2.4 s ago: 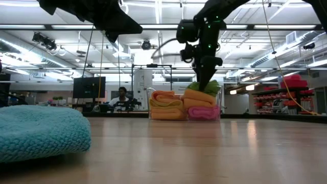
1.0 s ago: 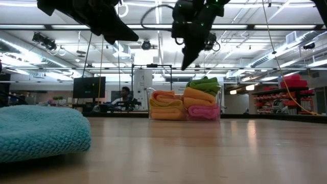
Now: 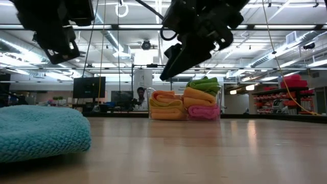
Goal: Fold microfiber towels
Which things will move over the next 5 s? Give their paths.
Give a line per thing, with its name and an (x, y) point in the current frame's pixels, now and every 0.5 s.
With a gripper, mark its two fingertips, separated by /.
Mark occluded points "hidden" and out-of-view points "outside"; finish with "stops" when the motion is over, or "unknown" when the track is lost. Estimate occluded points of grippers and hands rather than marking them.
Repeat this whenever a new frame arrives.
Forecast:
teal microfiber towel: (39, 133) (39, 133) (39, 133) (39, 133) (39, 133) (76, 104) (123, 69) (103, 73) (91, 90) (80, 110) (74, 127)
robot's left gripper: (71, 55)/(68, 48) (72, 73)/(67, 65) (59, 120)/(46, 112) (76, 105)/(62, 97) (59, 122)/(48, 119) (105, 54)/(105, 53) outside outside outside (98, 60)/(92, 50) (87, 123)/(78, 120)
robot's right gripper: (168, 75)/(161, 78) (168, 78)/(159, 80) (167, 81)/(159, 83) (168, 82)/(160, 84) (168, 82)/(160, 84) (170, 84)/(162, 86) (199, 111)/(187, 108) (235, 122)/(218, 121) (202, 107)/(188, 106) (194, 101)/(182, 101) (191, 99)/(179, 99)

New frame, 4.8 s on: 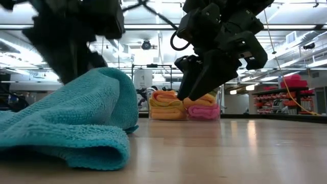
teal microfiber towel: (74, 122) (88, 123) (110, 118) (143, 103) (176, 89) (209, 74) (205, 79) (201, 84) (197, 89) (198, 117) (198, 117)
robot's left gripper: (85, 96)/(75, 89) (88, 119)/(87, 119) (132, 79)/(132, 79) (161, 64)/(161, 64) (191, 27)/(192, 27) (195, 22)/(196, 21) (197, 17)/(197, 17) stops
robot's right gripper: (191, 99)/(180, 99) (204, 106)/(191, 106) (206, 100)/(194, 103) (231, 109)/(216, 111) (224, 40)/(214, 46) (218, 31)/(209, 37) (219, 44)/(210, 49) (218, 66)/(210, 71) (214, 58)/(208, 67) (214, 65)/(210, 69) (220, 88)/(221, 88)

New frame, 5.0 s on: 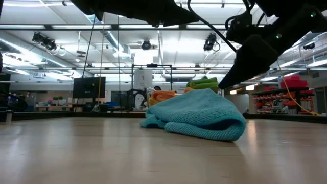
teal microfiber towel: (198, 117) (198, 117) (198, 117) (198, 117) (198, 117) (199, 117) (199, 117) (199, 117) (199, 117) (200, 118) (197, 98)
robot's left gripper: (199, 18)/(199, 18) (194, 36)/(194, 36) (186, 54)/(187, 53) (164, 70)/(164, 70) (166, 70)/(164, 71) (131, 81)/(130, 82) (97, 80)/(96, 80) (91, 45)/(91, 45) (85, 38)/(85, 38) (85, 42)/(84, 41) (83, 42)/(82, 40)
robot's right gripper: (220, 88)/(221, 88) (213, 88)/(217, 88) (214, 75)/(217, 82) (220, 71)/(220, 81) (199, 81)/(202, 89) (188, 96)/(189, 97) (206, 82)/(204, 85) (190, 65)/(191, 70) (190, 67)/(191, 68) (206, 98)/(206, 99) (205, 74)/(205, 74)

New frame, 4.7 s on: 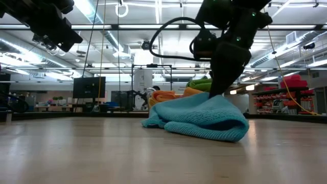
teal microfiber towel: (200, 119) (195, 84) (190, 88) (184, 92) (230, 105) (250, 125) (250, 125) (250, 125) (251, 125) (247, 121) (228, 97)
robot's left gripper: (83, 41)/(83, 41) (84, 40)/(83, 39) (85, 39)/(84, 38) (84, 40)/(83, 39) (84, 40)/(83, 39) (84, 40)/(83, 39) (84, 40)/(83, 39) (84, 40)/(83, 39) (84, 41)/(83, 40) (86, 36)/(85, 35) (98, 28)/(97, 28)
robot's right gripper: (211, 103)/(210, 104) (191, 36)/(191, 36) outside (186, 46)/(186, 47) (264, 49)/(261, 56) (254, 59)/(252, 67) (196, 79)/(197, 84) (214, 112)/(213, 112) (240, 119)/(238, 121) (237, 112)/(237, 112) (212, 45)/(212, 46)

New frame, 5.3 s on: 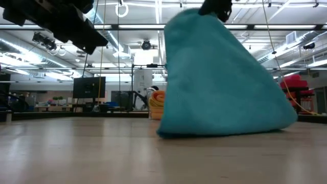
teal microfiber towel: (217, 84) (186, 65) (183, 57) (178, 59) (168, 60) (169, 64) (161, 63) (119, 57) (83, 77) (73, 111) (55, 125)
robot's left gripper: (108, 43)/(106, 42) (130, 50)/(125, 43) (138, 65)/(139, 60) (147, 74)/(147, 67) (155, 83)/(158, 76) (162, 98)/(164, 96) (161, 76)/(161, 76) outside outside (5, 49)/(1, 46) outside
robot's right gripper: (200, 16)/(200, 17) outside outside outside outside outside outside outside outside (161, 60)/(161, 61) (166, 54)/(169, 63)

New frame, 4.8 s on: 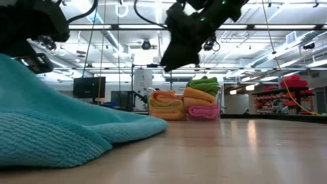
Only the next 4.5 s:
teal microfiber towel: (56, 125) (54, 125) (56, 130) (56, 131) (70, 131) (118, 131) (125, 131) stops
robot's right gripper: (158, 64)/(162, 70) (161, 34)/(160, 48) (136, 14)/(136, 38) (85, 54)/(95, 76) (87, 136)/(95, 135) (210, 108)/(198, 105) (181, 47)/(167, 62) (185, 63)/(174, 74) (177, 58)/(168, 70) (161, 38)/(153, 55)

